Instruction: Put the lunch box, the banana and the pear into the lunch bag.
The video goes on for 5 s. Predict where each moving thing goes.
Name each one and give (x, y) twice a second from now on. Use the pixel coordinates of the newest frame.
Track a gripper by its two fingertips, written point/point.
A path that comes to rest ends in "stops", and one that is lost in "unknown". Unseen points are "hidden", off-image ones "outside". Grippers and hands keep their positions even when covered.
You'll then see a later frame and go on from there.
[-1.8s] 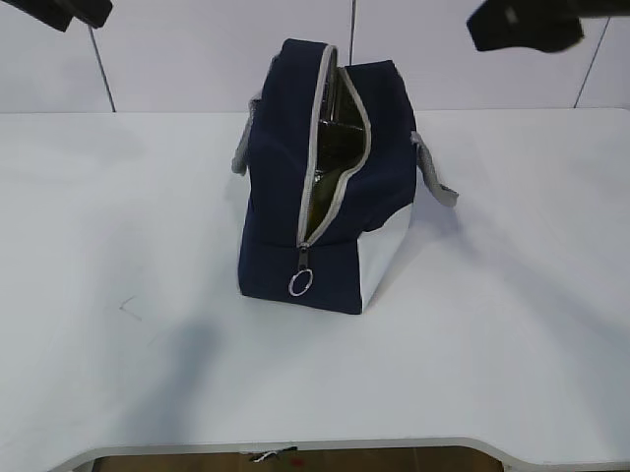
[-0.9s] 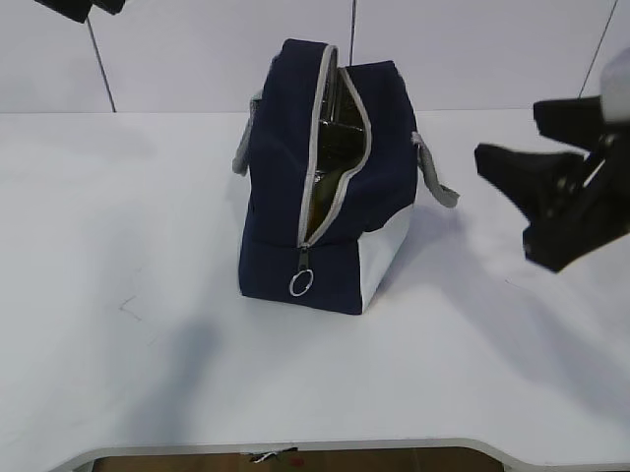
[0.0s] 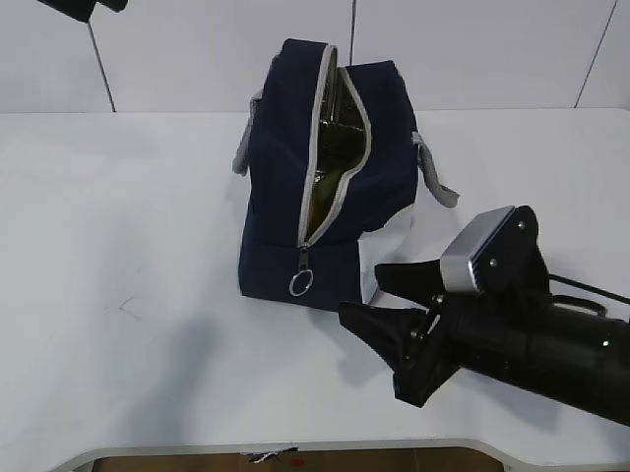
robot's right gripper: (345, 312)/(378, 277) (308, 315)/(337, 283) (280, 298)/(309, 272) (267, 313)/(293, 286) (268, 311)/(294, 284) (268, 310)/(294, 284) (275, 315)/(295, 294) (283, 294)/(305, 278) (290, 288)/(301, 280) (297, 282)/(298, 281) (309, 263)/(310, 262)

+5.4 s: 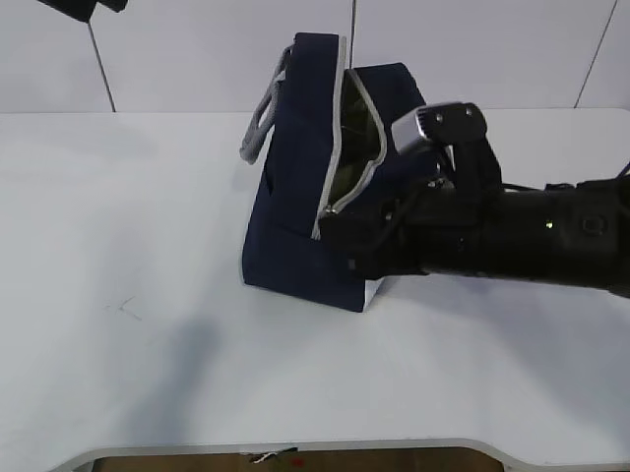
navy and white lunch bag: (335, 179) (318, 161) (309, 157) (310, 172) (305, 157) (303, 158) (299, 166) (289, 177) (280, 185) (273, 194) (271, 202)
robot's left gripper: (93, 7)/outside (74, 29)/(105, 24) (121, 159)/(148, 163) (164, 162)/(192, 169) (206, 164)/(234, 174) (236, 148)/(264, 154) (254, 169)/(255, 169) (226, 196)/(226, 196) (193, 204)/(193, 205) (184, 217)/(185, 217) (179, 221)/(181, 223)
robot's right gripper: (325, 226)/(326, 225) (301, 125)/(303, 125) (299, 88)/(300, 87) (299, 86)/(301, 86) (293, 16)/(295, 16) (291, 19)/(292, 18) (290, 24)/(291, 24) (313, 33)/(315, 32) (316, 25)/(317, 25) (345, 44)/(347, 44) (337, 61)/(338, 60)

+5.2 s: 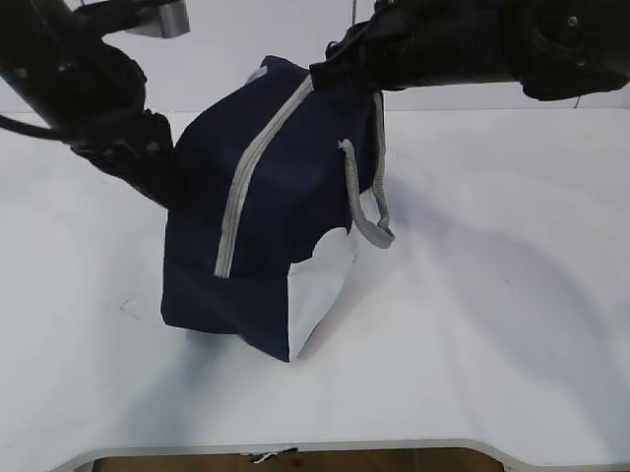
navy and white lunch bag: (270, 206) (271, 210) (271, 213) (263, 212) (255, 210) (251, 212) (253, 213) (254, 212) (249, 216) (243, 220) (240, 222)
robot's left gripper: (173, 192)/(189, 202) (194, 101)/(220, 109) (246, 120)/(260, 122) (239, 130)/(241, 130) (224, 118)/(225, 119) (212, 121)/(216, 123) (236, 84)/(266, 89) (269, 106)/(278, 107) (252, 116)/(253, 116) (245, 115)/(245, 116) (245, 129)/(245, 129)
robot's right gripper: (335, 59)/(337, 59) (334, 60)/(336, 59) (334, 60)/(336, 59) (333, 33)/(334, 32) (353, 53)/(354, 52) (343, 54)/(344, 54) (337, 57)/(339, 56) (338, 57)/(339, 56) (347, 72)/(348, 71) (338, 107)/(339, 106) (334, 57)/(335, 56)

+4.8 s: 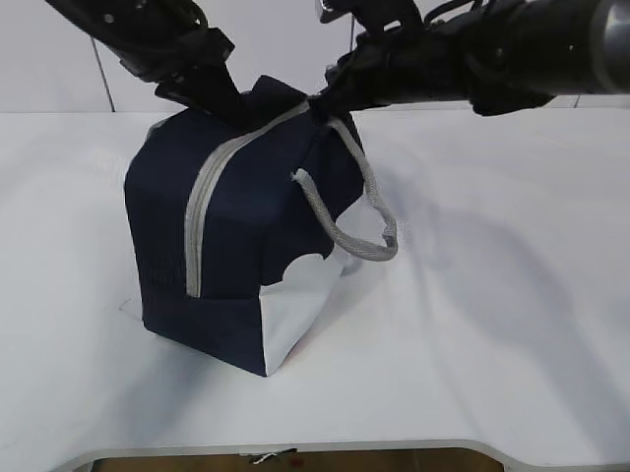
navy and white lunch bag: (240, 222) (239, 221) (242, 214) (246, 207) (247, 209) (244, 220) (238, 227) stops
robot's left gripper: (247, 125)/(247, 125) (244, 129)/(245, 129) (249, 89)/(271, 91) (267, 95)/(274, 96) (272, 105)/(272, 105) (267, 118)/(267, 118) (261, 134)/(261, 134) (260, 144)/(260, 144) (258, 128)/(266, 131) (244, 112)/(262, 117) (228, 111)/(247, 116)
robot's right gripper: (337, 79)/(339, 78) (333, 50)/(334, 49) (336, 49)/(337, 48) (340, 46)/(341, 45) (366, 86)/(368, 85) (339, 136)/(340, 135) (338, 154)/(339, 153) (343, 109)/(344, 109) (345, 99)/(347, 98) (342, 97)/(353, 93) (345, 44)/(365, 19)

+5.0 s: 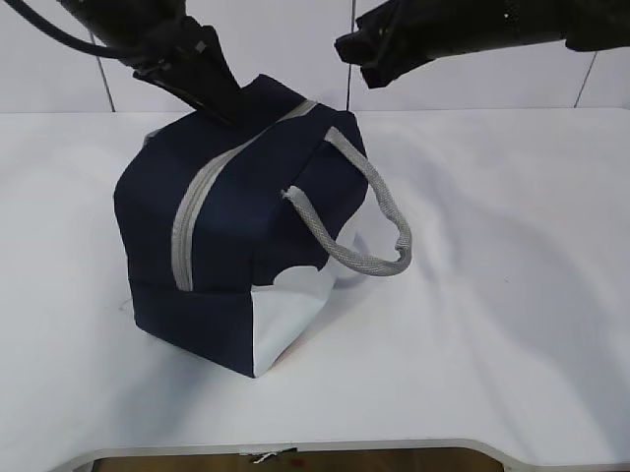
robot's left gripper: (228, 111)/(247, 117) (227, 111)/(245, 115) (228, 111)/(245, 115) (228, 111)/(245, 115) (227, 111)/(245, 115) (227, 112)/(245, 115) (226, 112)/(245, 115) (220, 115)/(240, 118) (212, 119)/(231, 123) stops
robot's right gripper: (344, 47)/(364, 25) (377, 33)/outside (402, 91)/(412, 56) (393, 100)/(409, 67) (424, 66)/(438, 25) (451, 125)/(445, 85) (412, 137)/(417, 96) (434, 136)/(433, 95) (424, 143)/(416, 104) (441, 138)/(426, 103) (436, 151)/(428, 112)

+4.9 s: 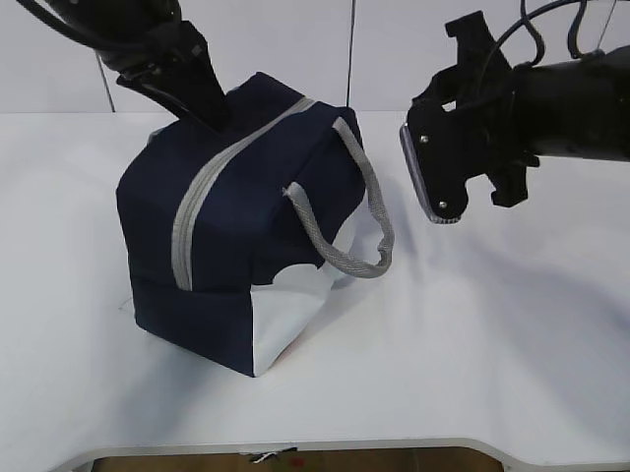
navy and white lunch bag: (236, 225) (236, 225) (236, 225) (236, 225) (238, 217) (243, 200) (247, 182) (248, 181) stops
robot's left gripper: (211, 120)/(231, 124) (211, 120)/(230, 124) (207, 113)/(229, 114) (189, 94)/(211, 97) (198, 110)/(220, 112) (221, 119)/(222, 120) (255, 90)/(255, 90) (261, 103)/(261, 104) (249, 61)/(263, 84) (245, 19)/(265, 42) (283, 72)/(299, 99)
robot's right gripper: (431, 137)/(419, 99) (468, 173)/(470, 132) (479, 206)/(506, 173) (480, 274)/(513, 250) (472, 306)/(506, 283) (448, 288)/(484, 270) (445, 289)/(481, 271) (446, 289)/(481, 272) (464, 241)/(502, 226) (495, 230)/(534, 213) (519, 222)/(558, 202)

